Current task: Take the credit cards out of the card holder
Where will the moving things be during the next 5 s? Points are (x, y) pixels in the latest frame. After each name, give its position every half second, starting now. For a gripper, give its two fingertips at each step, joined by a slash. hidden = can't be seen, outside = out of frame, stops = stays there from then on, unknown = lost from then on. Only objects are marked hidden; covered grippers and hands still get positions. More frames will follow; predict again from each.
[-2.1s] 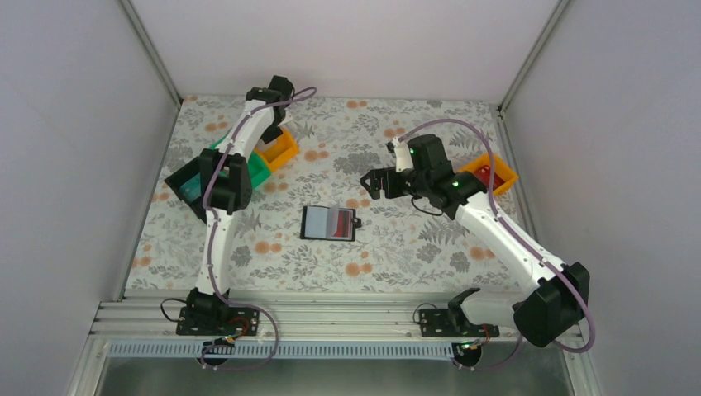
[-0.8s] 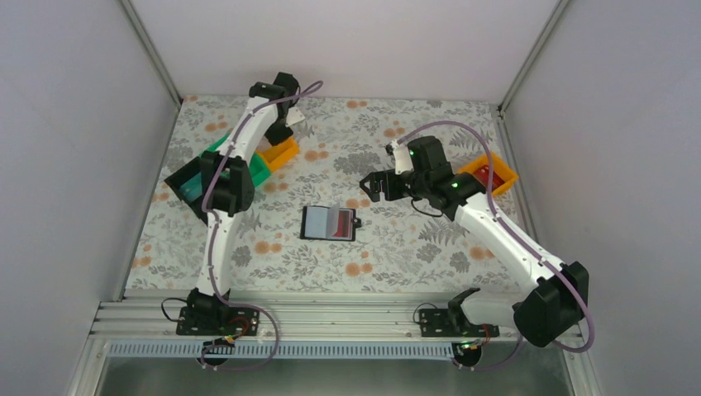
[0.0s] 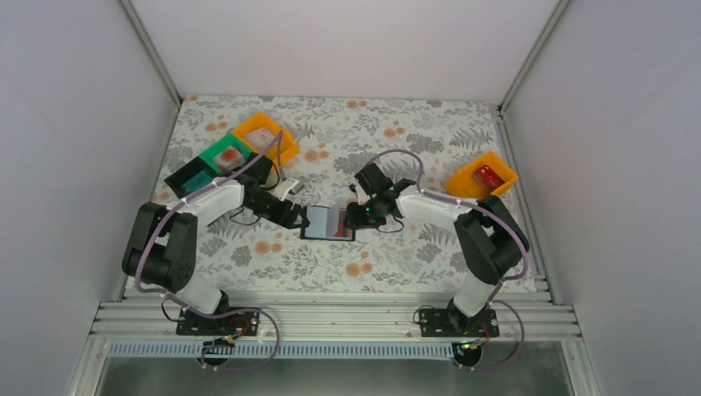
black card holder: (329, 223) (329, 223) (329, 223) (329, 223) (326, 224) (323, 228) (324, 217) (324, 188) (333, 180) (336, 170) (349, 154)
red credit card: (341, 224) (338, 224) (338, 224) (338, 224) (337, 224) (332, 230) (333, 218) (335, 191) (345, 184) (350, 178) hidden
robot's left gripper: (294, 219)/(308, 224) (294, 223)/(313, 224) (299, 222)/(313, 222) (295, 207)/(311, 209) (293, 216)/(312, 216) (306, 222)/(317, 221) (314, 224)/(316, 224) (323, 176)/(324, 178) (322, 173)/(322, 176) (300, 142)/(306, 153) (325, 154)/(328, 168)
robot's right gripper: (344, 225)/(355, 224) (328, 222)/(338, 221) (317, 224)/(326, 224) (348, 216)/(360, 216) (344, 220)/(356, 220) (338, 224)/(347, 224) (339, 224)/(350, 225) (344, 191)/(362, 181) (352, 187)/(354, 178) (357, 183)/(358, 180) (360, 164)/(363, 163)

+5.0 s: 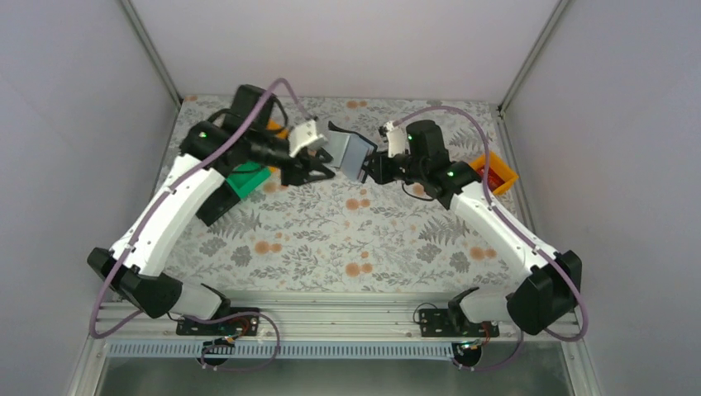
black card holder: (350, 153) (341, 156) (331, 159) (322, 161) (320, 158) (314, 157) (306, 159) (307, 160) (309, 164) (313, 161) (320, 159)
red credit card: hidden hidden (333, 164) (328, 166) (327, 164) (323, 163) (315, 162) (315, 166) (317, 169) (322, 168) (327, 167)
robot's left gripper: (330, 159)/(333, 174) (341, 183)/(346, 193) (333, 172)/(341, 185) (305, 153)/(314, 162) (298, 143)/(308, 153) (292, 121)/(305, 137) (301, 146)/(305, 153) (303, 160)/(306, 167) (305, 162)/(307, 168) (311, 159)/(313, 171) (322, 161)/(322, 171)
robot's right gripper: (359, 163)/(363, 162) (342, 168)/(345, 168) (335, 166)/(339, 166) (330, 170)/(334, 170) (329, 168)/(332, 167) (326, 160)/(330, 160) (319, 167)/(322, 167) (316, 171)/(319, 169) (320, 173)/(322, 171) (323, 172)/(325, 170) (334, 175)/(335, 172)

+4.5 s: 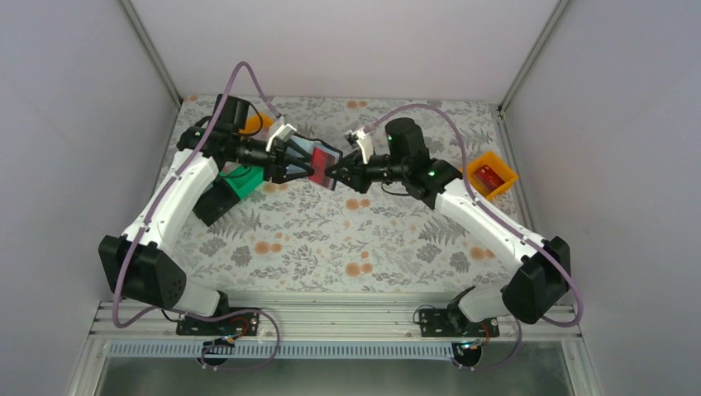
black card holder: (313, 161) (321, 159) (329, 157) (333, 158) (334, 162) (330, 162) (328, 166) (332, 170) (337, 173) (342, 177) (346, 172)
red credit card: (322, 167) (327, 166) (333, 166) (337, 168) (339, 172) (336, 172) (334, 174) (339, 177) (345, 181) (350, 185) (353, 181)
robot's left gripper: (312, 159)/(314, 172) (321, 161)/(322, 172) (324, 162)/(324, 168) (331, 149)/(331, 156) (333, 161)/(333, 162) (324, 162)/(324, 163) (326, 161)/(327, 171) (337, 162)/(337, 176) (343, 175)/(342, 181) (340, 178)/(340, 189) (348, 168)/(349, 191)
robot's right gripper: (325, 172)/(327, 170) (334, 175)/(335, 172) (335, 177)/(337, 174) (339, 167)/(340, 164) (343, 178)/(344, 175) (341, 177)/(342, 174) (338, 180)/(339, 177) (344, 185)/(345, 182) (349, 196)/(350, 192) (353, 191)/(354, 188) (358, 184)/(360, 181)

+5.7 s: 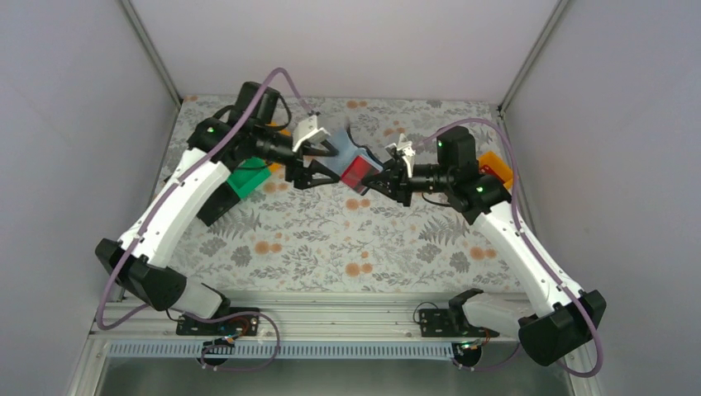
black card holder: (350, 163) (342, 176) (340, 177) (337, 175) (336, 172) (345, 164) (337, 168) (333, 171) (334, 172) (337, 174) (341, 176)
red credit card: (358, 175) (355, 184) (354, 183) (353, 180) (349, 177) (355, 169) (347, 173) (342, 176) (343, 179) (345, 183) (347, 185)
robot's left gripper: (336, 153)/(339, 178) (326, 154)/(329, 182) (329, 178)/(328, 179) (324, 176)/(324, 177) (322, 171)/(321, 177) (290, 138)/(297, 151) (333, 175)/(333, 185) (330, 173)/(332, 184) (333, 175)/(333, 187) (337, 177)/(334, 189) (339, 179)/(339, 181)
robot's right gripper: (362, 182)/(363, 177) (360, 190)/(361, 184) (360, 192)/(363, 177) (362, 191)/(365, 180) (358, 189)/(358, 186) (363, 180)/(365, 179) (355, 182)/(357, 181) (350, 189)/(351, 187) (350, 192)/(351, 190) (352, 197)/(352, 194) (353, 199)/(353, 197)

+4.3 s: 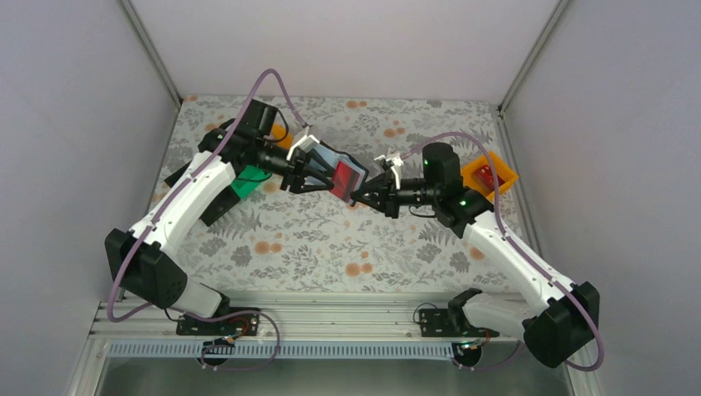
black card holder: (335, 173) (340, 176) (339, 175) (335, 175) (336, 184) (330, 175) (323, 185) (318, 189) (314, 188) (309, 188) (311, 182)
red credit card: (344, 182) (347, 184) (346, 183) (344, 182) (345, 189) (341, 181) (335, 190) (331, 192) (329, 190) (323, 190) (324, 184)
robot's left gripper: (336, 175)/(334, 187) (337, 179)/(336, 185) (339, 178)/(339, 179) (327, 197)/(327, 197) (322, 191)/(323, 192) (286, 153)/(297, 171) (287, 163)/(298, 195) (293, 186)/(296, 211) (300, 196)/(300, 197) (301, 198)/(300, 199) (298, 186)/(298, 191)
robot's right gripper: (351, 195)/(351, 193) (352, 198)/(353, 196) (354, 197)/(354, 195) (350, 192)/(352, 191) (351, 200)/(352, 199) (349, 192)/(351, 191) (347, 200)/(347, 198) (337, 207)/(337, 205) (332, 193)/(333, 189) stops

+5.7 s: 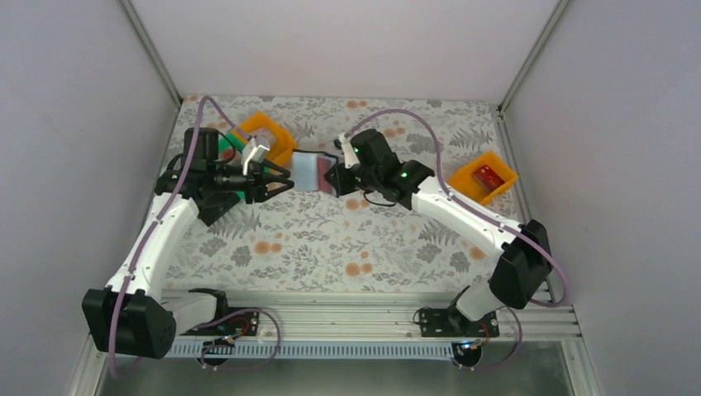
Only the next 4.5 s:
black card holder: (314, 172) (303, 176) (292, 181) (290, 184) (293, 188) (298, 191) (310, 189) (334, 210) (330, 227) (330, 229)
red credit card: (325, 175) (314, 180) (303, 185) (299, 188) (302, 191) (304, 194) (303, 192) (296, 175) (294, 167) (307, 181)
robot's left gripper: (289, 174)/(293, 183) (291, 179)/(294, 186) (291, 180)/(292, 186) (291, 186)/(291, 187) (292, 191)/(292, 191) (292, 190)/(292, 190) (292, 189)/(292, 190) (286, 174)/(286, 174) (283, 164)/(284, 165) (296, 177)/(296, 178)
robot's right gripper: (326, 176)/(330, 175) (300, 182)/(303, 180) (302, 188)/(305, 186) (301, 191)/(303, 188) (305, 195)/(308, 190) (317, 193)/(319, 190) (329, 193)/(331, 190) (349, 208)/(351, 207) (342, 220)/(356, 222) (326, 179)/(346, 156)

